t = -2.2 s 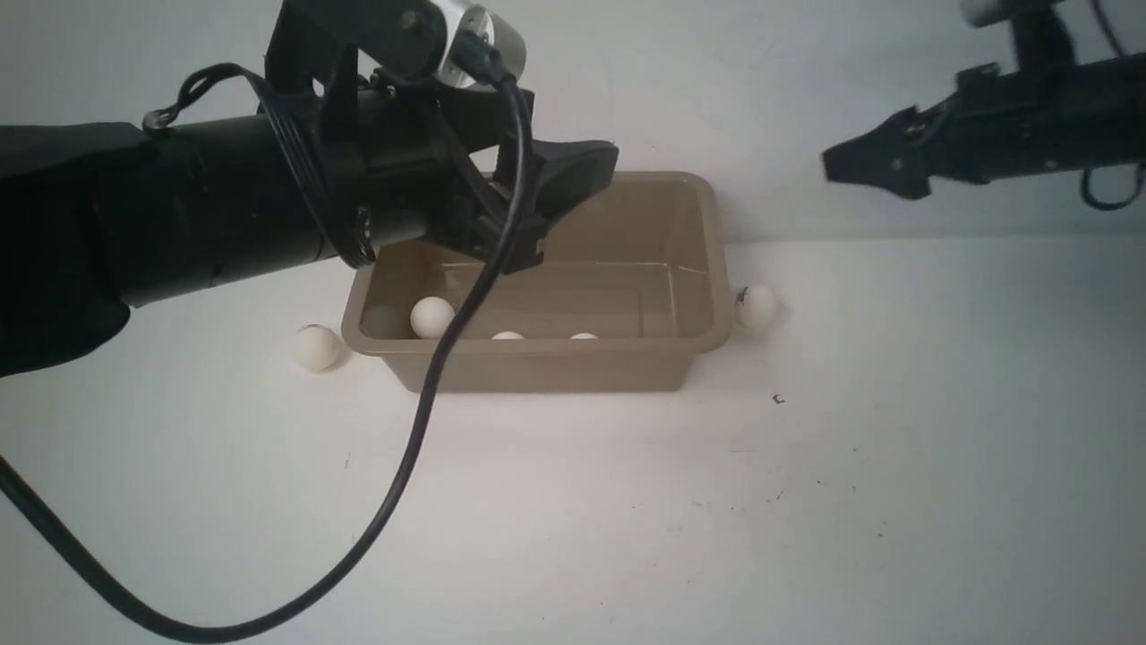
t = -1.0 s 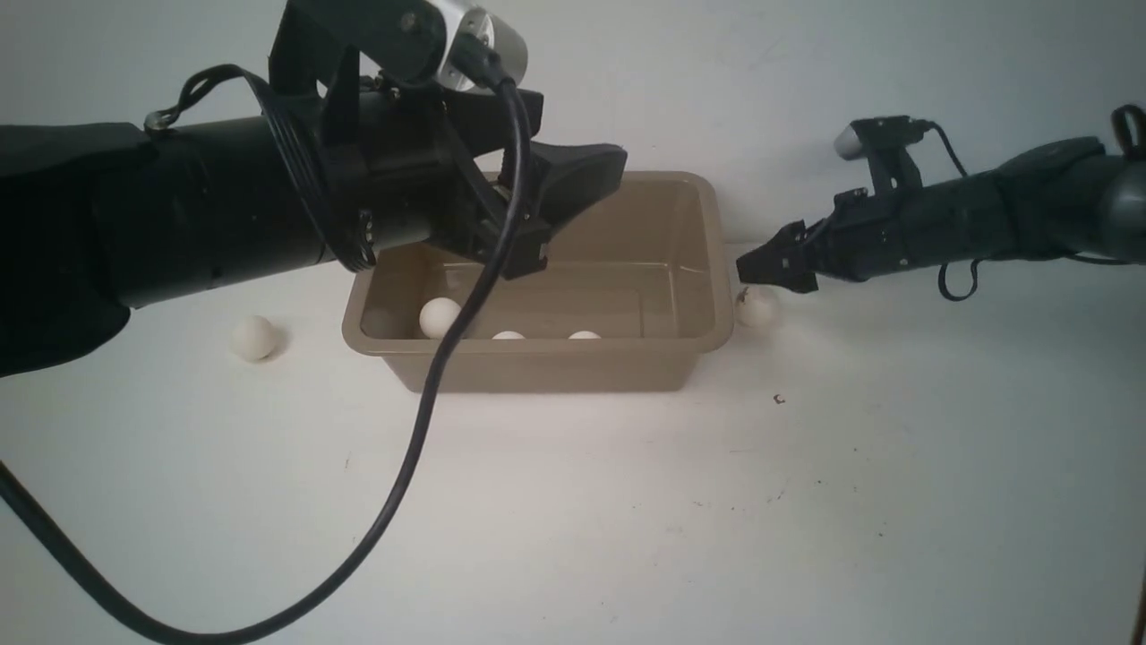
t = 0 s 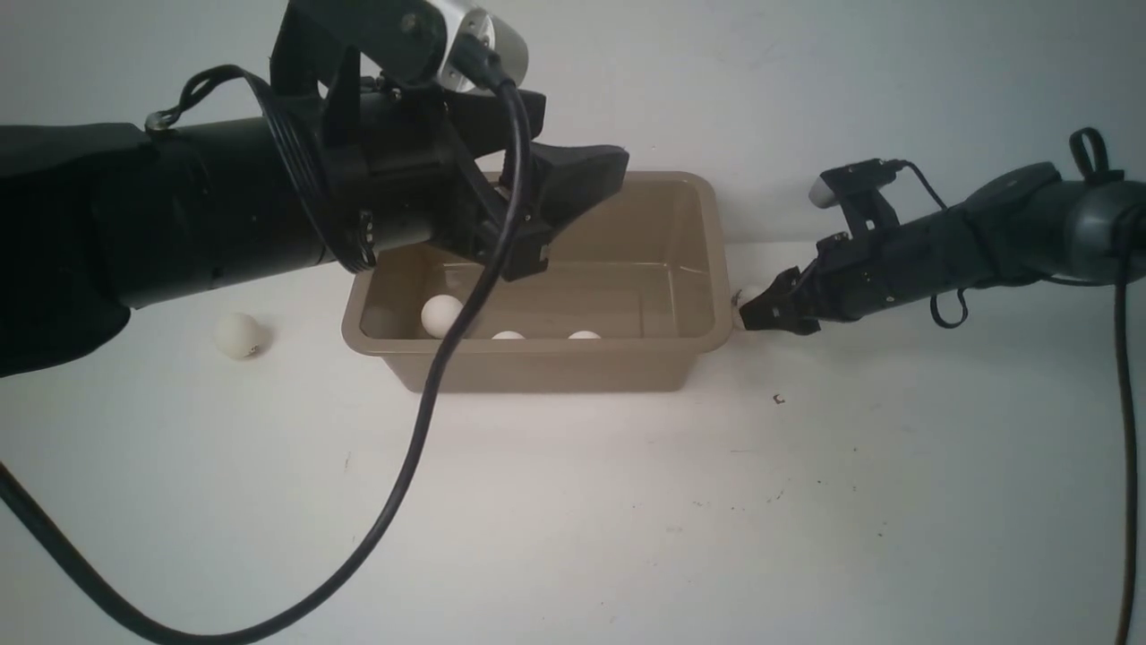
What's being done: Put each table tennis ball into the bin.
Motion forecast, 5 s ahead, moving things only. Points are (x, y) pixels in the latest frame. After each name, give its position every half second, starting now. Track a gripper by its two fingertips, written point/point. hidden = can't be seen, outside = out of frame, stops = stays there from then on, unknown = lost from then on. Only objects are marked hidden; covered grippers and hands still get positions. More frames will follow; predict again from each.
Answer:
white table tennis ball: (754, 306) (766, 149) (653, 237) (611, 271) (573, 279) (536, 265) (501, 268) (500, 268) (508, 267) (519, 268) (531, 269)
robot's left gripper: (551, 114)/(618, 159) (551, 114)/(618, 159) (537, 124)/(602, 175) (420, 84)/(497, 125) (311, 62)/(395, 108) (416, 69)/(471, 151) (411, 158)/(472, 224) (552, 311)/(609, 348) (239, 300)/(306, 327) (199, 249)/(253, 258) (217, 293)/(263, 302)
robot's right gripper: (742, 320)/(763, 311) (756, 168)/(777, 154) (627, 267)/(643, 248) (622, 226)/(659, 189) (712, 20)/outside (714, 35)/outside (714, 35)/(762, 2) (712, 34)/(760, 4) (707, 41)/(753, 13) (704, 52)/(748, 23) (709, 65)/(753, 35)

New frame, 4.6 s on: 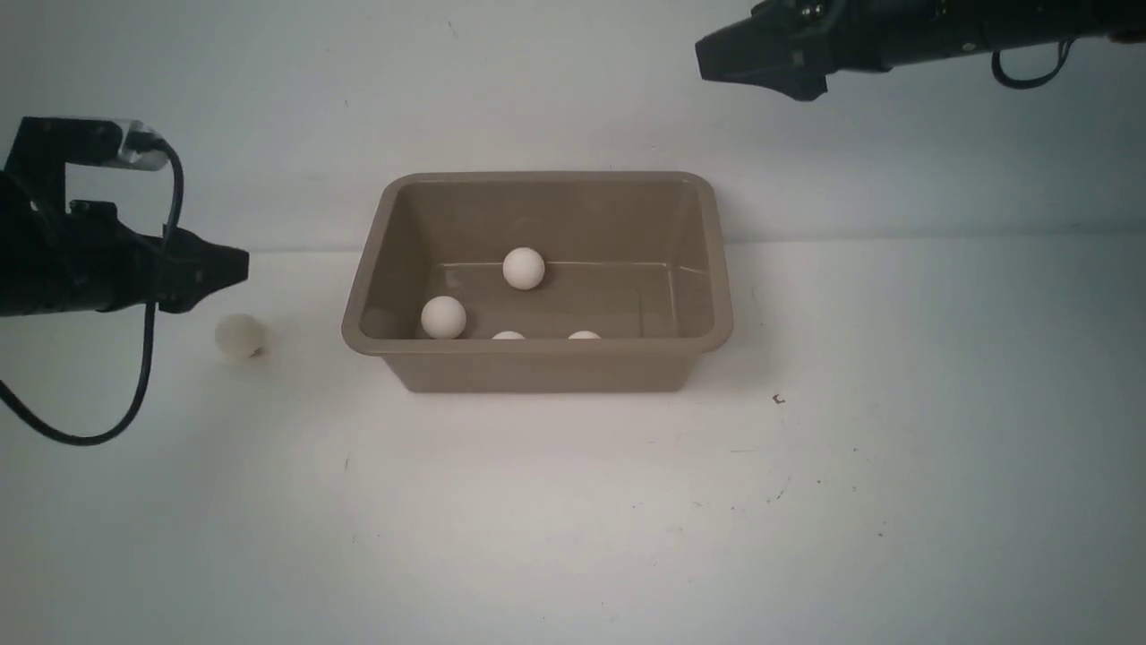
white table tennis ball: (523, 269) (533, 269) (538, 269) (539, 269) (540, 269) (541, 269) stops
white table tennis ball: (240, 337) (240, 337) (279, 315) (344, 280) (409, 244) (445, 259) (468, 299) (516, 297) (563, 296) (591, 290) (590, 295)
white table tennis ball: (442, 317) (442, 317) (442, 317) (442, 317) (442, 317) (477, 323) (532, 326) (577, 307) (623, 289) (632, 286) (633, 300)
white table tennis ball: (507, 351) (507, 351) (507, 351) (507, 351) (507, 351) (512, 351) (522, 351) (536, 351) (550, 351) (556, 351) (562, 351)
white table tennis ball: (584, 351) (584, 351) (584, 351) (584, 351) (584, 351) (585, 351) (587, 351) (593, 351) (599, 351) (602, 351) (609, 351)
brown plastic bin: (539, 281) (539, 281) (539, 281) (539, 281) (539, 281) (539, 281) (539, 281) (539, 281) (539, 281) (548, 281) (562, 281)
robot's left gripper: (196, 253)/(247, 261) (217, 298)/(263, 307) (214, 317)/(257, 325) (231, 299)/(258, 306) (320, 179)/(342, 194) (467, 220)/(485, 248) (360, 140)/(398, 180) (238, 170)/(279, 201) (300, 259)/(331, 289) (321, 240)/(350, 268) (351, 229)/(378, 255)
robot's right gripper: (706, 56)/(750, 27) (709, 65)/(753, 35) (709, 63)/(753, 34) (708, 60)/(752, 34) (710, 57)/(752, 32) (706, 64)/(746, 40) (707, 72)/(748, 48) (719, 108)/(759, 84) (715, 124)/(754, 102) (718, 128)/(757, 107) (736, 133)/(776, 106)

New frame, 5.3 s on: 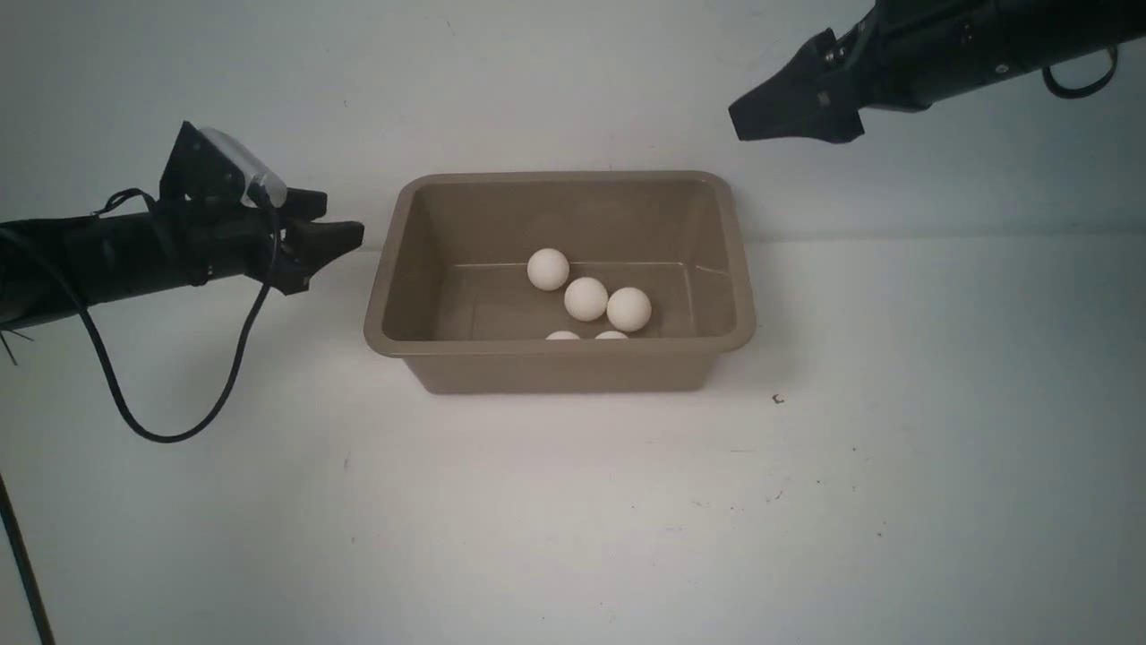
robot's left gripper: (334, 207)/(363, 233) (156, 215)/(189, 218) (184, 125)/(212, 135) outside outside outside stops
robot's right gripper: (739, 119)/(781, 93) (749, 70)/(798, 51) outside outside outside (1106, 323)/outside (1085, 285)/outside (1085, 309)/outside (1042, 361)/(1132, 296) (1001, 448)/(1077, 392) (1014, 438)/(1091, 398)

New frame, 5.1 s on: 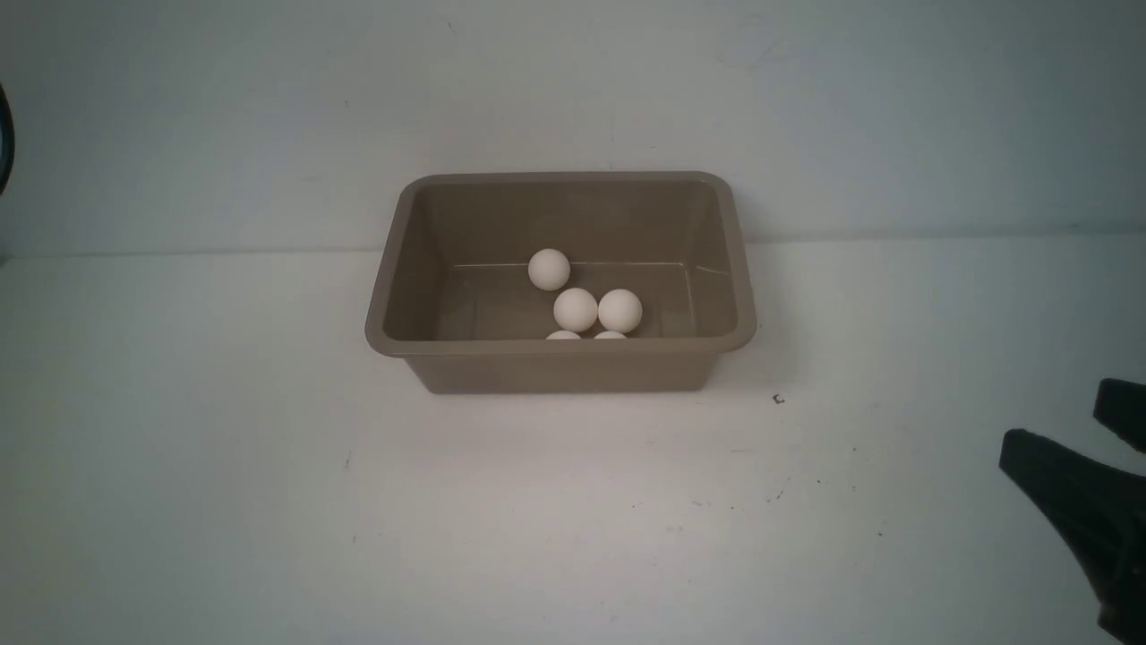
robot's right gripper: (1014, 438)/(1090, 398) (1013, 440)/(1088, 399) (1107, 492)/outside outside outside outside outside outside outside stops

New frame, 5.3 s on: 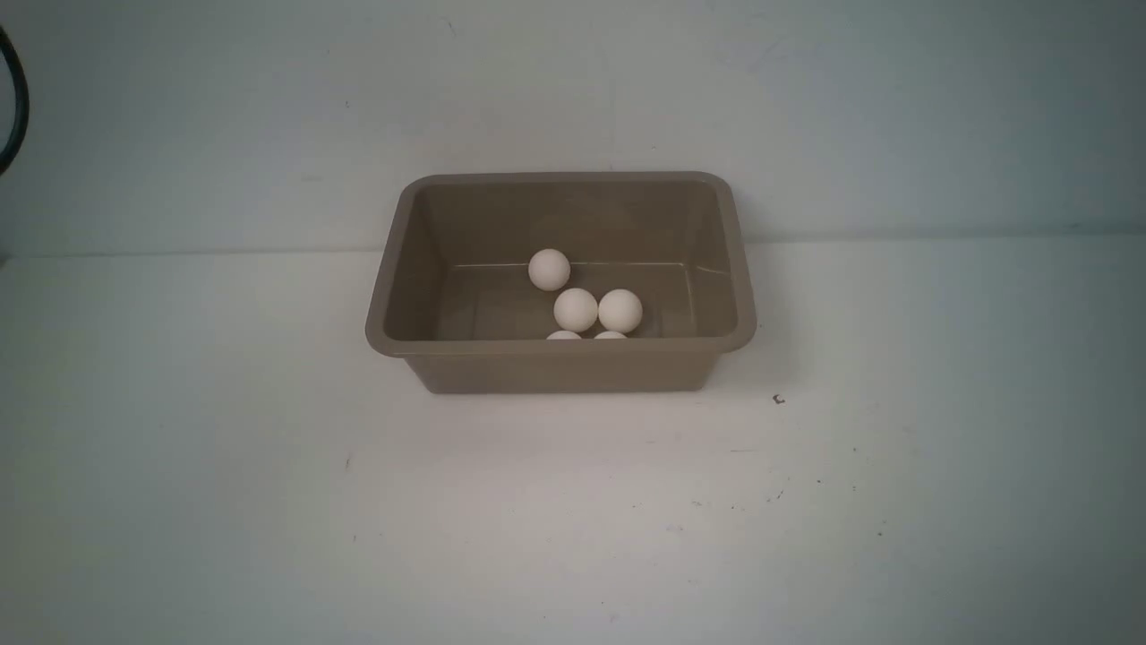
robot's left gripper: outside (205, 59)/(235, 84) (311, 44)/(346, 74) (442, 34)/(493, 66) (230, 88)/(305, 113) (66, 442)/(146, 457) (6, 615)/(89, 615) outside outside stops

